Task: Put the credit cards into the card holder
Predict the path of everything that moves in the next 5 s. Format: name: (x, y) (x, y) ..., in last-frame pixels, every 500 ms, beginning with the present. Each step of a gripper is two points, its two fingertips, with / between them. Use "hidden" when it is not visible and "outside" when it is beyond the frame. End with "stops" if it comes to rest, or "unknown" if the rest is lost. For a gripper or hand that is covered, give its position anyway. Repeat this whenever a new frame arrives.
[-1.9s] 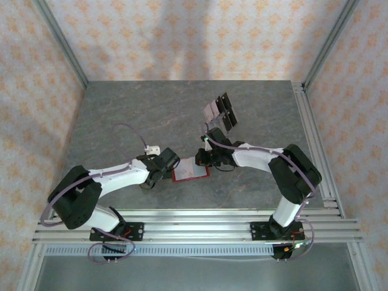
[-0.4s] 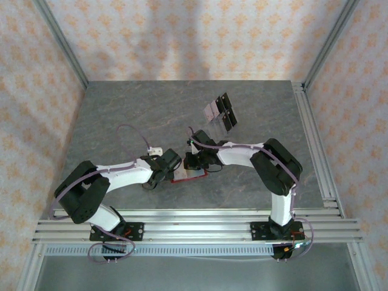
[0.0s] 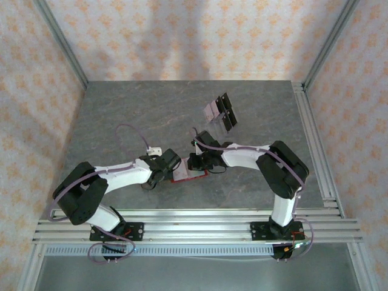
robot's left gripper: (143, 171)/(165, 170) (142, 171)/(164, 170) (144, 170)/(166, 169) (145, 170)/(167, 169) (146, 169)/(167, 169) (145, 168)/(167, 168) (146, 164)/(167, 163) stops
robot's right gripper: (189, 167)/(190, 167) (197, 166)/(197, 166) (194, 163)/(194, 163) (193, 166)/(193, 166) (188, 167)/(188, 167) (189, 159)/(196, 159) (201, 169)/(209, 169) (200, 170)/(208, 171) (200, 171)/(207, 172) (200, 172)/(205, 173) (202, 173)/(203, 173)

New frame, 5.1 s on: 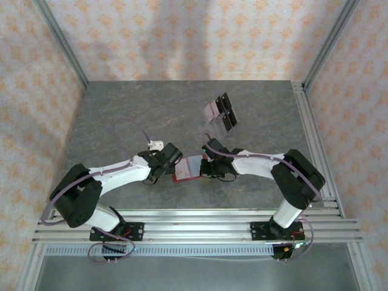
robot's left gripper: (145, 165)/(167, 164) (145, 164)/(167, 163) (142, 164)/(164, 159) (139, 164)/(161, 158) (140, 165)/(162, 160) (145, 167)/(167, 165) stops
robot's right gripper: (203, 173)/(203, 173) (194, 168)/(194, 168) (181, 171)/(181, 171) (171, 171)/(178, 172) (198, 138)/(206, 138) (209, 125)/(218, 124) (206, 114)/(213, 113) (207, 112)/(213, 111) (208, 112)/(213, 111) (209, 114)/(211, 113) (208, 111)/(210, 110)

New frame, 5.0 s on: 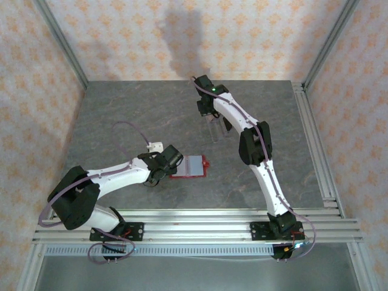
pale pink credit card: (209, 113) (209, 113) (209, 113) (209, 113) (209, 113) (209, 113) (209, 113) (208, 112) (207, 110) (206, 107) (203, 122)
robot's right gripper: (208, 111)/(210, 110) (207, 110)/(211, 109) (208, 112)/(212, 111) (210, 112)/(211, 112) (207, 113)/(212, 112) (208, 111)/(214, 110) (208, 112)/(213, 111) (207, 114)/(211, 112) (208, 112)/(210, 111) (209, 110)/(209, 110) (204, 98)/(204, 98)

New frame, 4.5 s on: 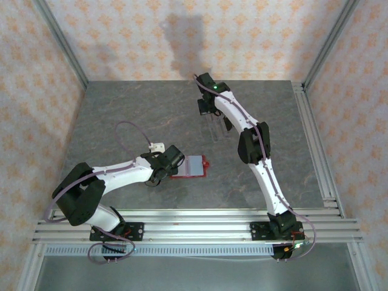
pale pink credit card: (206, 107) (203, 122) (201, 138) (195, 163) (194, 162) (193, 164) (192, 165) stops
robot's left gripper: (148, 167)/(170, 165) (146, 162)/(168, 160) (141, 164)/(163, 162) (143, 166)/(165, 164) (149, 167)/(170, 167) stops
robot's right gripper: (208, 110)/(208, 110) (204, 96)/(204, 96) (203, 126)/(203, 126) (200, 164)/(200, 164) (198, 161)/(198, 161) (198, 164)/(198, 164) (197, 165)/(197, 165) (196, 166)/(196, 166) stops

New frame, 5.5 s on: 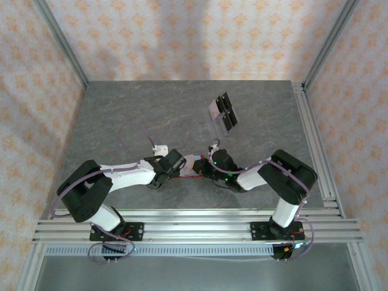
pale pink credit card: (189, 165) (188, 165) (187, 165) (186, 165) (186, 164) (186, 165) (186, 165) (184, 166) (183, 166) stops
robot's left gripper: (151, 168)/(172, 167) (148, 168)/(169, 167) (148, 168)/(169, 168) (147, 169)/(169, 168) (147, 169)/(169, 168) (147, 169)/(168, 168) (147, 169)/(168, 168) (147, 169)/(168, 168) (147, 169)/(168, 168) (142, 168)/(164, 166) (135, 172)/(157, 169)
robot's right gripper: (192, 165)/(192, 165) (192, 165)/(192, 165) (192, 166)/(192, 166) (191, 166)/(191, 166) (190, 165)/(190, 165) (190, 166)/(190, 166) (191, 167)/(191, 167) (189, 166)/(189, 166) (186, 167)/(186, 167) (183, 162)/(189, 165) (186, 161)/(187, 161)

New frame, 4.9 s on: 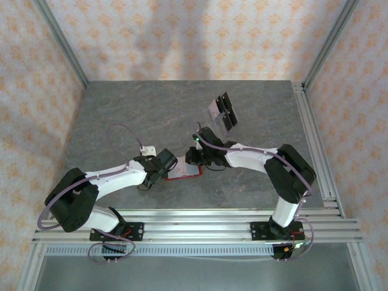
robot's left gripper: (136, 170)/(158, 168) (136, 173)/(157, 170) (136, 173)/(158, 171) (137, 173)/(158, 171) (136, 173)/(158, 171) (140, 170)/(161, 168) (141, 169)/(162, 167) (142, 169)/(163, 167) (142, 169)/(163, 167) (141, 166)/(162, 163) (145, 165)/(167, 162)
robot's right gripper: (187, 160)/(188, 160) (189, 167)/(189, 167) (184, 167)/(185, 167) (180, 167)/(180, 167) (192, 166)/(193, 166) (191, 162)/(192, 162) (190, 163)/(190, 163) (186, 163)/(186, 163) (184, 165)/(184, 165) (187, 156)/(191, 156) (194, 161)/(199, 162)

